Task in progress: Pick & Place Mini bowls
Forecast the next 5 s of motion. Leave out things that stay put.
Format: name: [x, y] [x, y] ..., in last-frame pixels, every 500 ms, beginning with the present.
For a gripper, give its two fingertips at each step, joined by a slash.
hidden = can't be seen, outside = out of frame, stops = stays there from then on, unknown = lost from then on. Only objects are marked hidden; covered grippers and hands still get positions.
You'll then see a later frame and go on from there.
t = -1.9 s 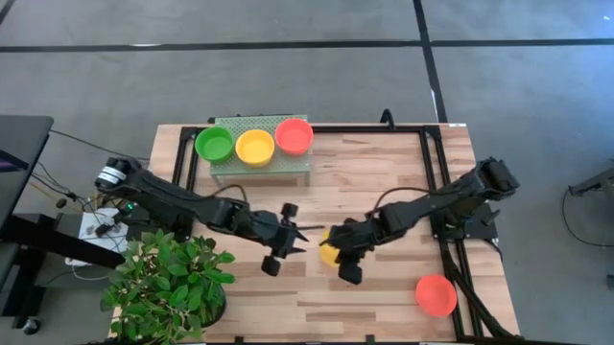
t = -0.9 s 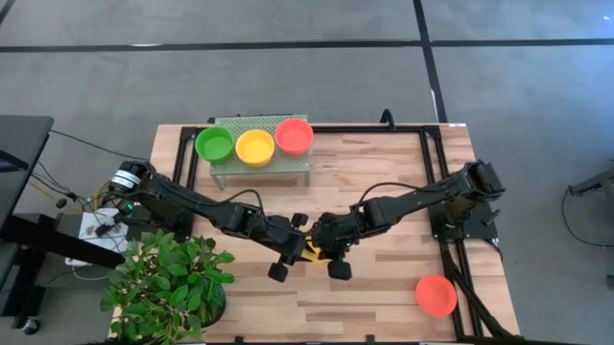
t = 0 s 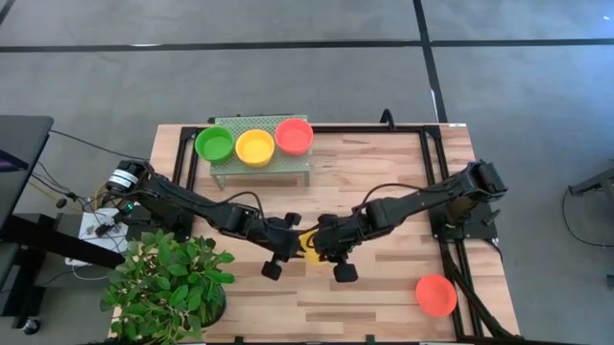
yellow mini bowl: [316, 245] [308, 243] [281, 178] [251, 135] [251, 139] stops
robot's left gripper: [305, 252]/[304, 256] [302, 261]/[301, 261] [282, 200]/[282, 200] [256, 154]/[257, 154] [256, 153]/[257, 155] [264, 148]/[266, 155] [274, 167]/[275, 174] [275, 173]/[277, 180] stops
robot's right gripper: [321, 262]/[321, 262] [329, 257]/[327, 252] [352, 257]/[351, 252] [353, 256]/[352, 251] [353, 255]/[352, 250] [349, 249]/[349, 244] [371, 270]/[372, 266] [413, 288]/[417, 286] [411, 302]/[416, 300] [422, 300]/[426, 297] [420, 302]/[424, 300]

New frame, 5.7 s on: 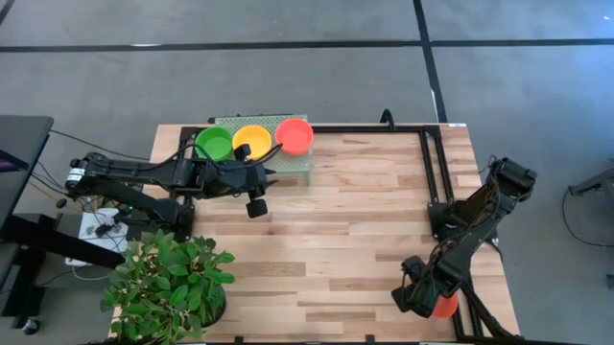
red-orange mini bowl: [438, 298] [397, 274] [355, 249] [334, 238] [327, 234] [317, 233] [305, 210] [300, 171] [296, 129] stops
robot's left gripper: [276, 173]/[278, 180] [284, 199]/[283, 206] [314, 244]/[311, 251] [327, 231]/[325, 237] [320, 235]/[318, 242] [312, 245]/[312, 245] [301, 243]/[301, 244] [291, 147]/[291, 147] [299, 144]/[299, 144] [298, 139]/[299, 145] [263, 144]/[265, 152]
robot's right gripper: [418, 300]/[422, 298] [400, 296]/[401, 296] [350, 261]/[350, 260] [337, 252]/[337, 252] [333, 246]/[333, 246] [327, 243]/[327, 240] [355, 246]/[353, 242] [363, 253]/[360, 249] [357, 241]/[355, 237] [356, 242]/[354, 238] [346, 237]/[345, 233]

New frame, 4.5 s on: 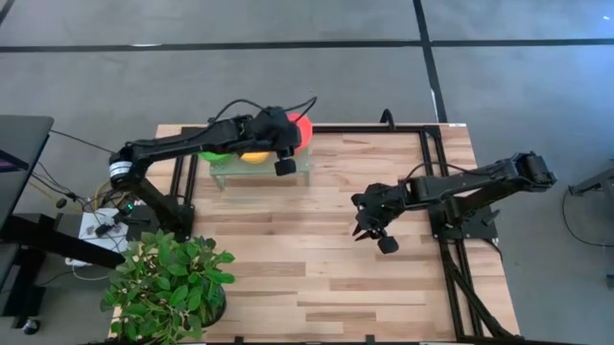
robot's left gripper: [298, 139]/[299, 145] [263, 144]/[265, 152] [238, 164]/[240, 171] [230, 177]/[231, 183] [233, 187]/[232, 193] [235, 189]/[235, 195] stops
robot's right gripper: [356, 242]/[354, 238] [346, 237]/[345, 233] [361, 214]/[359, 210] [392, 188]/[392, 184] [398, 193]/[397, 189] [390, 191]/[389, 187] [384, 190]/[384, 186] [384, 185]/[384, 182] stops

